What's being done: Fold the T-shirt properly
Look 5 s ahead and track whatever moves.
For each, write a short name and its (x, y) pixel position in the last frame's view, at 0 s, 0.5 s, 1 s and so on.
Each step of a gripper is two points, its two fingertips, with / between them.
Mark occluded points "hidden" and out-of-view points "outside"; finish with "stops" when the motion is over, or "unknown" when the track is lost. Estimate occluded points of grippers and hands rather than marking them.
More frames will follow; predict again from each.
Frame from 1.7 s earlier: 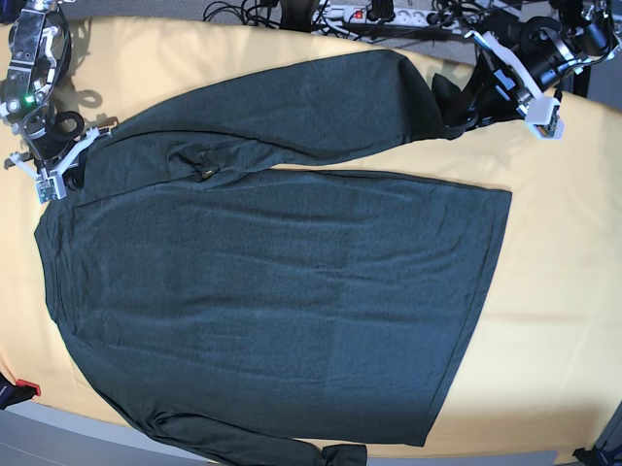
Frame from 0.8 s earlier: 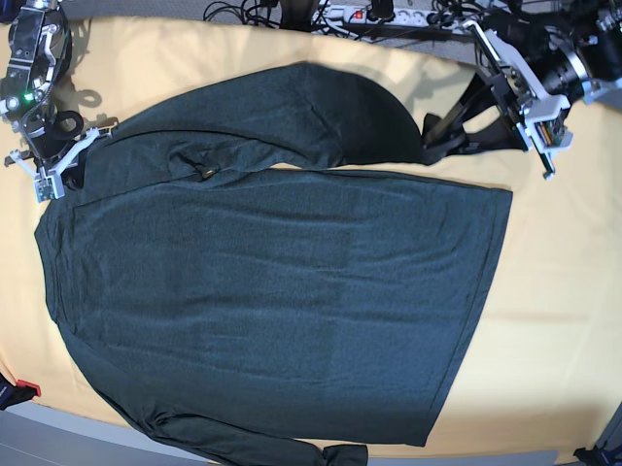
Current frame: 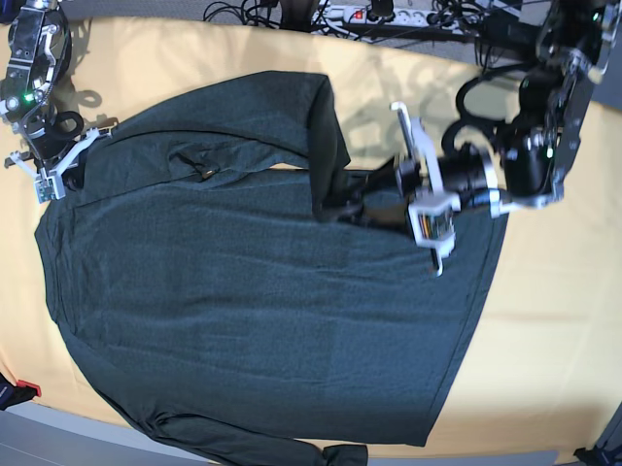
dark teal long-sleeved T-shirt: (260, 279) (258, 293) (257, 301) (258, 304) stops
robot's left gripper: (329, 215)/(328, 212) (337, 355)/(336, 353) (334, 430)/(332, 429) (362, 436)/(360, 435) (400, 444)/(398, 444) (418, 441)/(416, 441) (430, 443)/(395, 435) (435, 389)/(408, 377) (437, 321)/(419, 311) (425, 311)/(407, 291) (422, 313)/(406, 288)
robot's right gripper: (82, 185)/(81, 185) (81, 181)/(80, 182) (81, 181)/(80, 181) (82, 181)/(80, 181) (82, 181)/(80, 181) (82, 181)/(80, 181) (83, 181)/(77, 182) (78, 202)/(51, 214) (89, 191)/(64, 207) (91, 176)/(67, 195) (94, 169)/(76, 194)

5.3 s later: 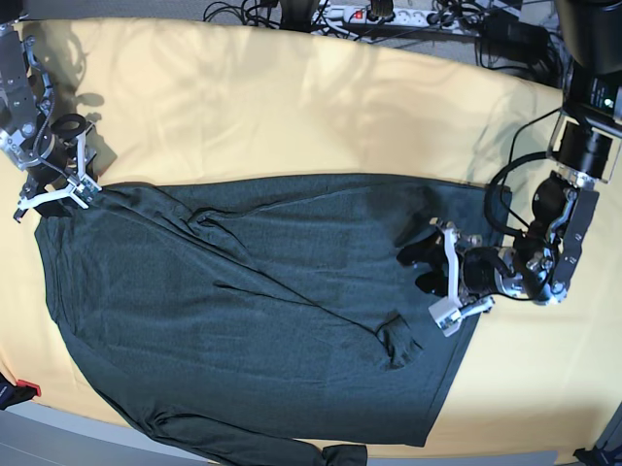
robot's left gripper: (417, 283)/(401, 259) (420, 275)/(405, 251) (415, 278)/(399, 252) (409, 274)/(394, 250) (411, 250)/(411, 249) (464, 207)/(463, 202) (487, 204)/(487, 178) (504, 218)/(504, 187) (491, 227)/(492, 196) (483, 237)/(483, 207) (480, 246)/(479, 220)
robot's right gripper: (93, 168)/(75, 194) (76, 167)/(58, 193) (86, 178)/(70, 202) (96, 191)/(88, 204) (87, 201)/(86, 203) (86, 199)/(84, 201) stops

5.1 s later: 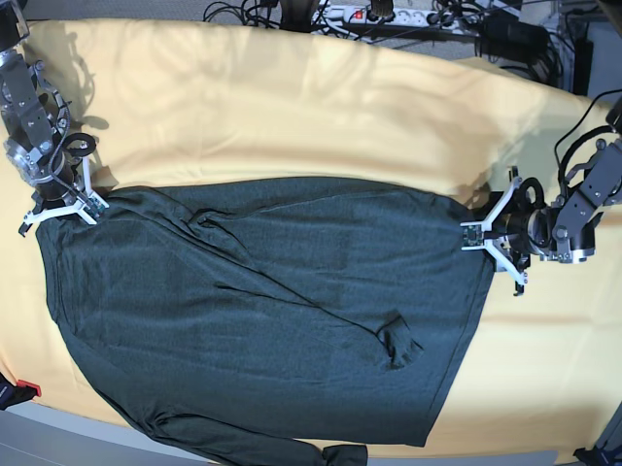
dark teal long-sleeved T-shirt: (259, 310) (259, 310) (259, 310) (260, 303) (264, 275) (265, 246) (259, 230) (254, 215) (253, 216) (253, 224) (254, 230)
robot's left gripper: (478, 248)/(477, 222) (478, 243)/(477, 224) (479, 235)/(478, 232) (494, 234)/(494, 232) (502, 181)/(502, 178) (521, 117)/(521, 114) (506, 107)/(506, 104) (479, 135)/(479, 132) (468, 161)/(468, 159) (474, 186)/(475, 183) (482, 188)/(482, 186)
robot's right gripper: (82, 198)/(80, 201) (81, 200)/(79, 202) (81, 198)/(80, 200) (68, 197)/(66, 200) (66, 141)/(64, 144) (59, 90)/(58, 93) (41, 84)/(39, 87) (55, 95)/(54, 98) (60, 113)/(58, 116) (51, 118)/(50, 121) (47, 121)/(45, 123)

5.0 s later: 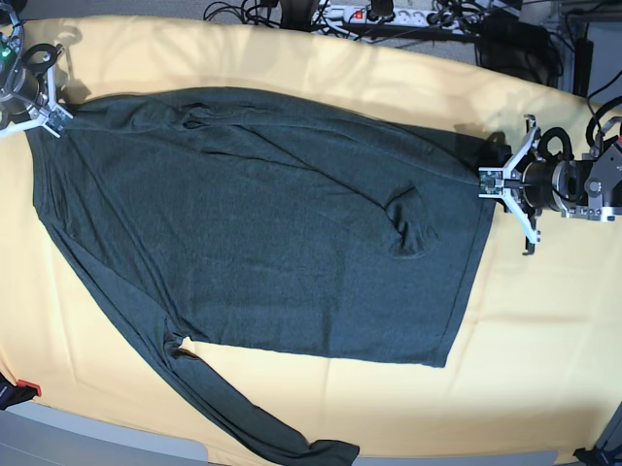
dark teal long-sleeved T-shirt: (254, 230) (254, 237) (254, 242) stops
robot's left gripper: (482, 188)/(482, 186) (489, 190)/(489, 188) (480, 224)/(480, 221) (471, 229)/(471, 226) (500, 248)/(494, 208) (491, 234)/(488, 217) (486, 222)/(486, 221) (482, 219)/(482, 218) (479, 216)/(479, 215) (469, 207)/(466, 169) (469, 202)/(470, 166)
robot's right gripper: (47, 121)/(45, 123) (37, 120)/(35, 123) (39, 130)/(37, 132) (46, 148)/(44, 150) (40, 161)/(12, 180) (10, 171)/(9, 172) (68, 144)/(67, 145) (75, 120)/(53, 147) (51, 138)/(48, 142) (42, 139)/(39, 141) (40, 140)/(38, 142)

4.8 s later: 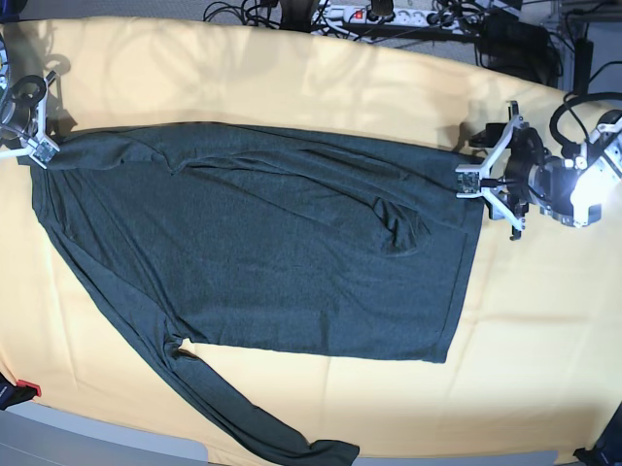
dark teal long-sleeved T-shirt: (251, 245) (250, 245) (249, 245) (249, 245) (248, 245) (247, 247) (247, 246) (248, 243) (253, 235) (254, 217) (255, 199)
robot's left gripper: (474, 183)/(473, 147) (474, 208)/(475, 172) (483, 187)/(486, 152) (472, 187)/(478, 153) (463, 194)/(469, 160) (461, 192)/(461, 189) (446, 200)/(447, 191) (467, 196)/(467, 193) (487, 171)/(487, 168) (499, 142)/(500, 139) (500, 126)/(500, 124)
robot's right gripper: (42, 139)/(39, 141) (39, 139)/(37, 141) (37, 141)/(35, 143) (37, 140)/(35, 143) (39, 138)/(37, 141) (39, 138)/(36, 140) (39, 138)/(36, 140) (41, 134)/(39, 136) (48, 125)/(46, 128) (50, 78)/(48, 82) (33, 77)/(31, 81)

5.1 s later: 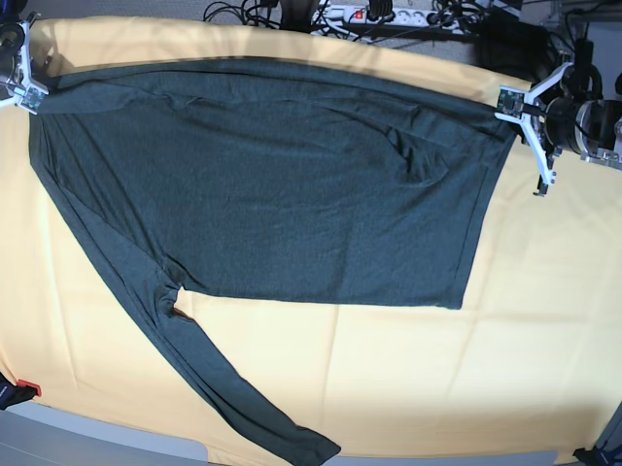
dark teal long-sleeved T-shirt: (256, 194) (258, 188) (260, 180) (260, 180) (260, 180) (260, 180) (260, 180) (260, 180) (261, 181) (266, 187) (271, 192)
robot's left gripper: (502, 123)/(502, 120) (507, 104)/(507, 102) (517, 126)/(524, 89) (519, 138)/(524, 101) (536, 263)/(519, 229) (543, 310)/(519, 308) (498, 297)/(476, 301) (453, 289)/(434, 289) (454, 292)/(453, 292) (461, 302)/(460, 302) (456, 313)/(455, 313)
robot's right gripper: (33, 77)/(31, 80) (31, 74)/(29, 77) (41, 63)/(19, 93) (27, 81)/(4, 111) outside outside outside outside (1, 171)/outside (55, 246)/(25, 248) (80, 278)/(58, 272)

